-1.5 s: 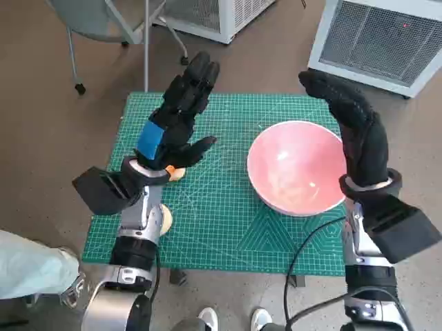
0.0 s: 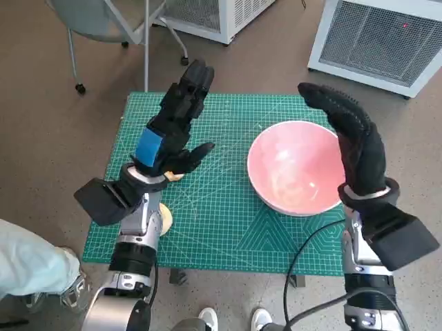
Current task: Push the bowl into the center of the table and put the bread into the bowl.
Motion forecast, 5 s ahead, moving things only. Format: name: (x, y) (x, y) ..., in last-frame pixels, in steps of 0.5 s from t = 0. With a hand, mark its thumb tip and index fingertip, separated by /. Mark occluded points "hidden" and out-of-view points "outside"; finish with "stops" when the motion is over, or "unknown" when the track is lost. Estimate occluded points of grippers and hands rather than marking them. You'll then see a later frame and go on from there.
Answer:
left robot hand: (213, 145)/(211, 69) (214, 146)/(212, 71) (214, 148)/(213, 73) (215, 150)/(214, 75) (212, 149)/(212, 76) (209, 148)/(209, 77) stops
right robot hand: (373, 125)/(300, 86) (374, 126)/(301, 88) (374, 126)/(302, 89) (375, 127)/(303, 90) (376, 127)/(304, 90) (376, 127)/(305, 90) (377, 128)/(306, 90) (377, 128)/(306, 90) (377, 129)/(306, 90) (377, 131)/(306, 91) (391, 132)/(328, 92)

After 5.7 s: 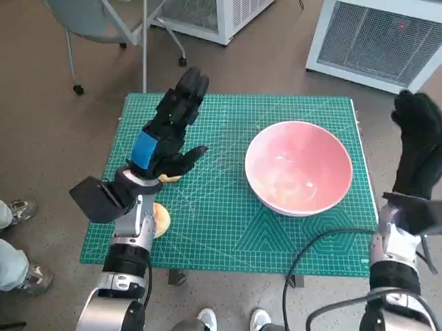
pink bowl: (300, 168) (300, 168) (292, 168) (277, 168) (257, 169) (244, 169) stops
left robot hand: (207, 148)/(207, 78) (205, 149)/(205, 78) (198, 151)/(198, 80) (189, 154)/(186, 83) (179, 159)/(173, 89) (174, 163)/(165, 94) (173, 162)/(162, 95) (181, 159)/(173, 93) (195, 155)/(190, 86) (197, 156)/(193, 84) (183, 159)/(182, 91)
right robot hand: (441, 131)/(403, 92) (415, 134)/(376, 120) (387, 134)/(349, 126) (362, 130)/(327, 124) (344, 123)/(310, 117) (331, 117)/(297, 113) (339, 106)/(304, 102) (348, 105)/(303, 90) (354, 114)/(295, 89) (361, 121)/(293, 91) (361, 125)/(290, 94)

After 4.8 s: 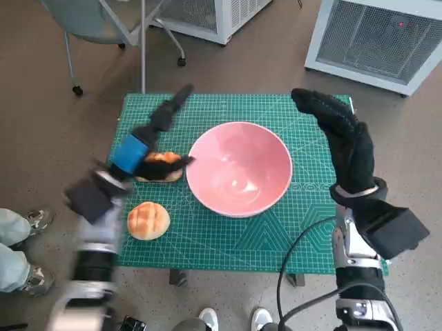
oblong bread loaf: (160, 166) (160, 166) (160, 166) (160, 166) (160, 166) (163, 166) (166, 166) (161, 147) (169, 109) (198, 114) (239, 150)
left robot hand: (193, 159)/(191, 85) (168, 160)/(169, 99) (148, 166)/(151, 119) (152, 177)/(159, 132) (159, 187)/(169, 144) (159, 184)/(174, 146) (160, 181)/(178, 149) (154, 163)/(174, 131) (163, 128)/(182, 88) (192, 131)/(213, 93) (229, 163)/(258, 133)
right robot hand: (363, 123)/(293, 92) (358, 128)/(287, 96) (353, 130)/(282, 98) (349, 129)/(280, 99) (348, 130)/(280, 101) (348, 130)/(279, 100) (349, 130)/(279, 99) (349, 131)/(279, 101) (352, 133)/(281, 101) (355, 136)/(283, 103) (357, 140)/(285, 106)

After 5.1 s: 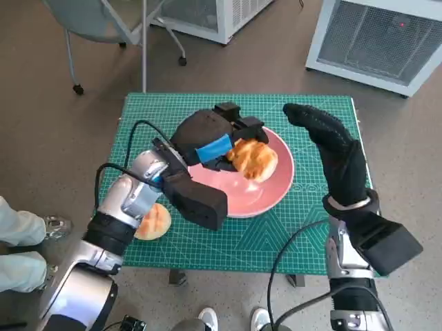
oblong bread loaf: (247, 157) (247, 167) (237, 172) (240, 176) stops
round bread bun: (151, 220) (151, 220) (151, 220) (151, 220) (151, 220) (151, 220) (151, 220) (151, 219) (154, 217) (158, 213) (150, 199)
left robot hand: (236, 170)/(267, 141) (236, 180)/(266, 152) (233, 185)/(273, 143) (208, 187)/(252, 131) (167, 196)/(210, 131) (137, 219)/(176, 159) (137, 233)/(174, 178) (141, 238)/(178, 187) (145, 236)/(184, 196) (154, 231)/(185, 204) (149, 217)/(175, 193)

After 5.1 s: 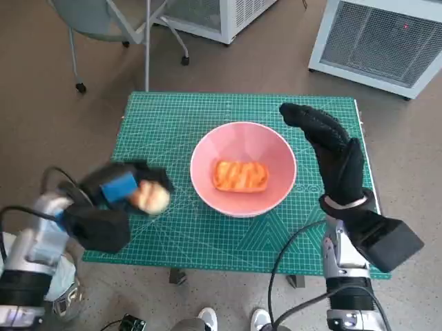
round bread bun: (148, 196) (162, 148) (228, 139) (234, 151) (240, 163) (245, 172) stops
left robot hand: (148, 214)/(172, 190) (157, 168)/(187, 139) (225, 158)/(256, 130) (229, 169)/(264, 138) (233, 179)/(272, 145) (235, 187)/(277, 147) (231, 183)/(271, 123) (225, 164)/(248, 87) (219, 146)/(226, 55) (212, 145)/(222, 58) (210, 145)/(221, 59)
right robot hand: (356, 139)/(281, 107) (356, 139)/(282, 108) (358, 139)/(282, 108) (359, 141)/(285, 108) (361, 143)/(287, 109) (362, 145)/(289, 109) (364, 144)/(290, 108) (369, 134)/(292, 96) (376, 123)/(295, 83) (378, 119)/(298, 79) (380, 115)/(300, 76)

